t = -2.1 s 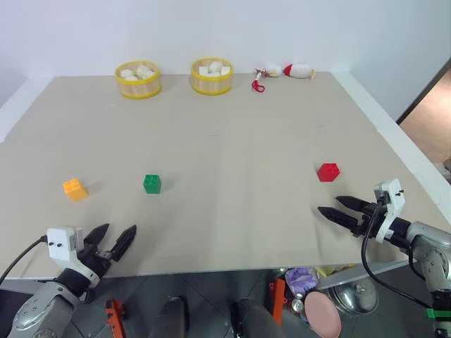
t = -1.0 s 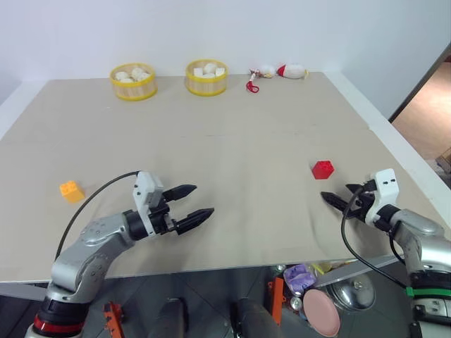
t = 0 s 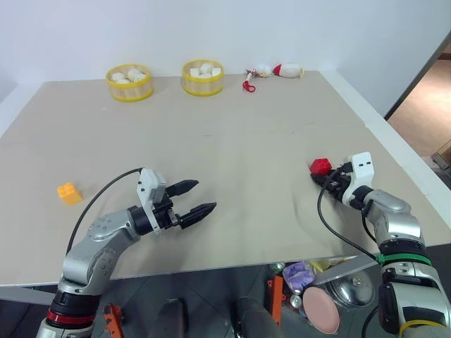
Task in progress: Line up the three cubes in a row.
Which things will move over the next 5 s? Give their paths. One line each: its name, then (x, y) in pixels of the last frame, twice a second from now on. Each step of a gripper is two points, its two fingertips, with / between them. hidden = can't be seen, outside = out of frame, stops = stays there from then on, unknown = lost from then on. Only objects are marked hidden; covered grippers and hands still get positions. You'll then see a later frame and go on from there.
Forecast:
red cube: (321, 168) (289, 174) (259, 186) (246, 198) (245, 204) (245, 202) (244, 203) (242, 205) (242, 205) (245, 203) (246, 203)
left gripper: (199, 182)/(217, 203) (191, 184)/(206, 206) (181, 188)/(194, 212) (173, 193)/(186, 217) (169, 193)/(184, 217) (168, 196)/(183, 220) (158, 198)/(177, 214) (142, 196)/(166, 201) (129, 194)/(155, 193) (132, 186)/(155, 185) (142, 181)/(162, 180)
right gripper: (327, 168)/(310, 174) (294, 175)/(283, 183) (262, 185)/(257, 196) (249, 195)/(246, 209) (247, 198)/(245, 215) (248, 194)/(248, 218) (257, 164)/(255, 190) (262, 130)/(256, 157) (240, 134)/(234, 160) stops

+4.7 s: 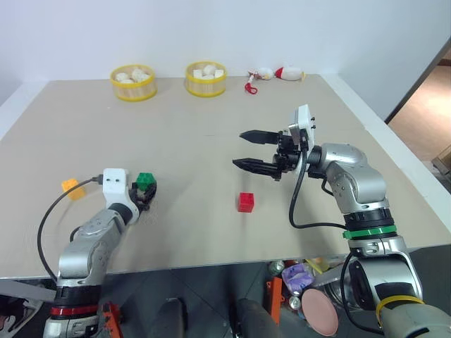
green cube: (146, 182) (155, 178) (178, 188) (195, 196) (211, 199) (210, 202) stops
yellow cube: (73, 189) (70, 191) (69, 191) (67, 192) (68, 191) (68, 191) (69, 190) (70, 190) (65, 192) stops
left gripper: (135, 183)/(154, 182) (147, 180)/(167, 179) (174, 187)/(188, 194) (195, 192)/(204, 206) (211, 194)/(218, 209) (210, 197)/(217, 212) (210, 196)/(218, 217) (211, 193)/(217, 221) (174, 199)/(180, 225) (140, 191)/(159, 202) (75, 192)/(105, 192)
right gripper: (239, 136)/(232, 161) (239, 134)/(232, 161) (249, 153)/(248, 182) (259, 168)/(260, 198) (264, 177)/(265, 206) (262, 175)/(264, 205) (261, 174)/(262, 203) (260, 170)/(260, 199) (257, 162)/(258, 192) (239, 148)/(238, 178) (221, 146)/(222, 179)

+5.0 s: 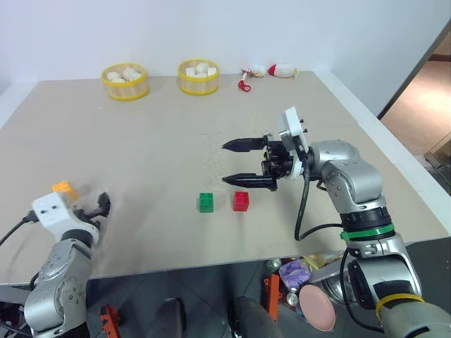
yellow cube: (65, 192) (66, 192) (67, 189) (68, 186) (80, 177) (137, 188) (166, 197) (176, 203) (173, 206) (171, 207) (168, 205)
left gripper: (75, 192)/(105, 192) (49, 201)/(79, 198) (54, 196)/(79, 193) (59, 192)/(80, 188) (75, 182)/(91, 178) (134, 188)/(144, 196) (164, 194)/(170, 207) (174, 199)/(179, 213) (171, 202)/(174, 216) (169, 202)/(173, 221) (164, 197)/(167, 220)
right gripper: (221, 146)/(222, 179) (209, 153)/(208, 184) (210, 152)/(208, 183) (210, 150)/(208, 182) (211, 149)/(209, 181) (228, 152)/(226, 184) (239, 154)/(237, 185) (247, 154)/(243, 185) (247, 152)/(243, 183) (247, 150)/(242, 182) (246, 147)/(242, 178)

